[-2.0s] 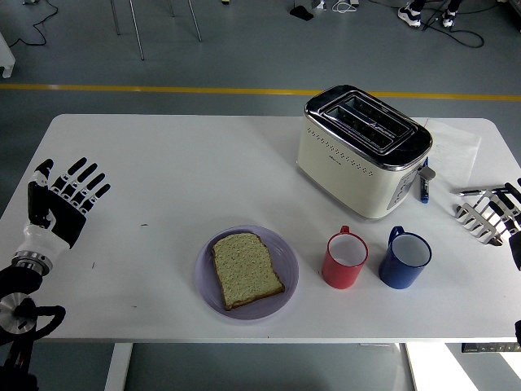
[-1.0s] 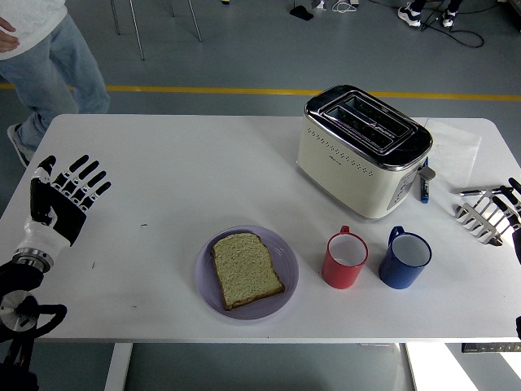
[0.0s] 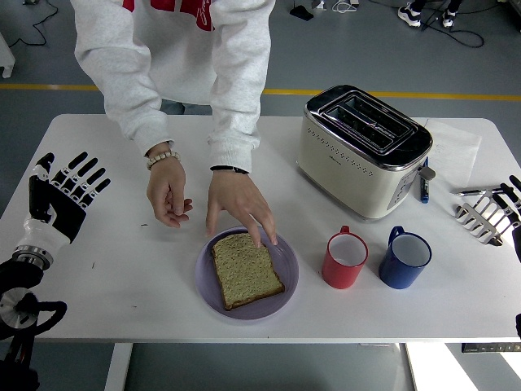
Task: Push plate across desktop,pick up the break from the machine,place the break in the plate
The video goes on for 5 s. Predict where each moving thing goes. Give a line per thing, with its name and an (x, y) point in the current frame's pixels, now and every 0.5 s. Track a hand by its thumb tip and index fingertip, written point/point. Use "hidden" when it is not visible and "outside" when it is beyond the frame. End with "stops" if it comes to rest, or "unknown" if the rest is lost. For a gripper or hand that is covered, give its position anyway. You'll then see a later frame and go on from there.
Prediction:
purple plate: (247, 272) (236, 268) (129, 258) (132, 261) stops
slice of bread: (247, 270) (241, 263) (265, 105) (384, 83) (363, 119) (361, 128) stops
left robot hand: (51, 155)/(86, 153) (50, 154)/(85, 152) (50, 154)/(84, 152) (49, 154)/(83, 152) (49, 155)/(83, 153) (49, 155)/(83, 152) (40, 156)/(72, 155) (31, 166)/(58, 163) (34, 193)/(50, 186) (47, 213)/(59, 207) (59, 224)/(72, 218)
human hand on the left: (178, 213)/(178, 226) (196, 245)/(186, 249) (107, 226)/(101, 222) (116, 229)/(106, 226) (119, 229)/(107, 226) (121, 223)/(109, 224) (48, 127)/(41, 127) (63, 54)/(57, 54) (86, 18)/(81, 19) (77, 23)/(73, 22) outside
human hand on the right: (209, 234)/(258, 246) (207, 248)/(265, 271) (269, 68)/(288, 98) (396, 61)/(419, 77) (374, 112)/(394, 125) (373, 77)/(402, 81) (281, 38)/(293, 36) (242, 20)/(248, 16) (208, 11)/(213, 9) (182, 8)/(184, 4) outside

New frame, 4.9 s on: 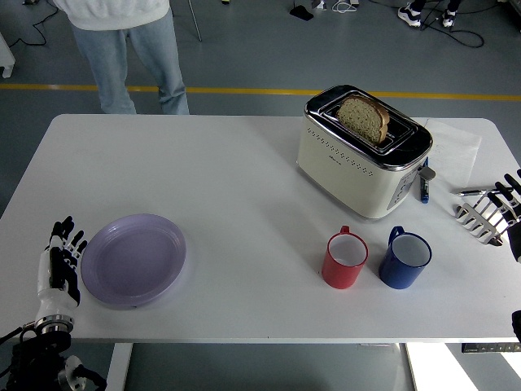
purple plate: (133, 260) (138, 260) (148, 260) (166, 261) (185, 263) (199, 266) (215, 270) (223, 273) (231, 277) (241, 280) (251, 284)
left robot hand: (58, 223)/(70, 218) (66, 225)/(78, 219) (77, 224)/(91, 218) (99, 224)/(112, 218) (119, 225)/(132, 219) (133, 222)/(147, 217) (152, 218)/(168, 213) (159, 218)/(175, 214) (168, 218)/(185, 214) (181, 216)/(199, 213) (193, 216)/(211, 214)

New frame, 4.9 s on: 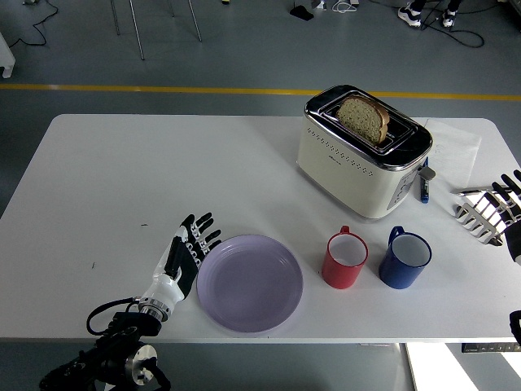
left robot hand: (192, 216)/(210, 214) (196, 215)/(214, 214) (170, 209)/(188, 205) (94, 194)/(114, 187) (62, 194)/(83, 185) (59, 195)/(80, 185) (61, 192)/(83, 183) (64, 189)/(86, 181) stops
right robot hand: (519, 176)/(515, 172) (519, 175)/(515, 172) (519, 172)/(515, 167) (519, 159)/(516, 149) (476, 115)/(468, 92) (391, 99)/(400, 64) (361, 103)/(373, 66) (351, 109)/(363, 72) (364, 108)/(379, 83) (363, 110)/(377, 96) (362, 111)/(374, 100)

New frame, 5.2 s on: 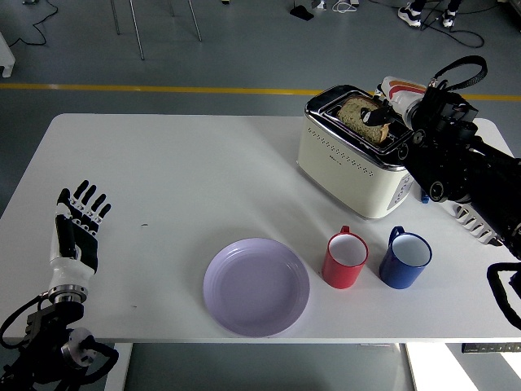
slice of bread: (361, 128) (356, 125) (344, 112) (315, 83) (289, 91) (265, 173) (257, 232) (253, 261) (255, 272) (257, 277) (258, 276)
right robot hand: (362, 112)/(374, 101) (348, 108)/(359, 96) (329, 89)/(339, 76) (309, 57)/(318, 45) (293, 58)/(304, 47) (270, 139)/(279, 129) (259, 198)/(268, 188) (254, 227)/(262, 218) (255, 239)/(263, 229) (254, 245)/(261, 235) (255, 248)/(260, 235)

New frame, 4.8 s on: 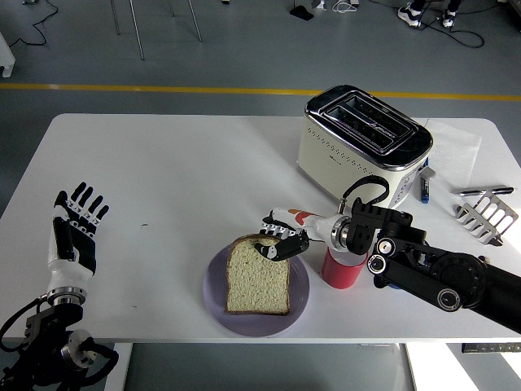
left robot hand: (63, 192)/(84, 183) (62, 194)/(83, 185) (63, 196)/(83, 188) (61, 194)/(82, 186) (56, 190)/(77, 181) (47, 186)/(68, 177) (27, 174)/(49, 162) (4, 169)/(26, 153) (15, 178)/(41, 165) (22, 176)/(50, 165) (23, 171)/(52, 160)
right robot hand: (255, 245)/(261, 235) (256, 253)/(257, 236) (250, 242)/(245, 219) (232, 195)/(226, 159) (347, 72)/(328, 48) (475, 29)/(465, 7) (519, 76)/(519, 56) (519, 132)/(519, 119) (519, 156)/(519, 145) stops

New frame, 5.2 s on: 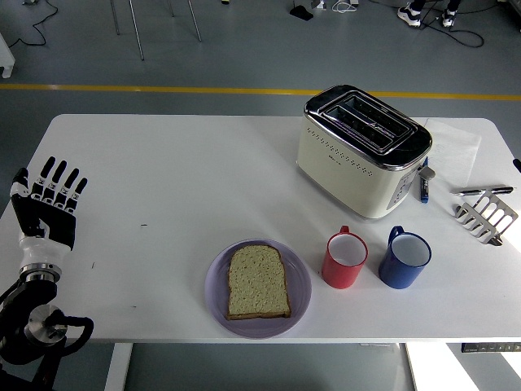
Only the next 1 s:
left robot hand: (24, 169)/(53, 158) (24, 173)/(54, 162) (41, 168)/(72, 160)
right robot hand: (519, 153)/(519, 143) (519, 160)/(519, 150) (519, 166)/(519, 156)

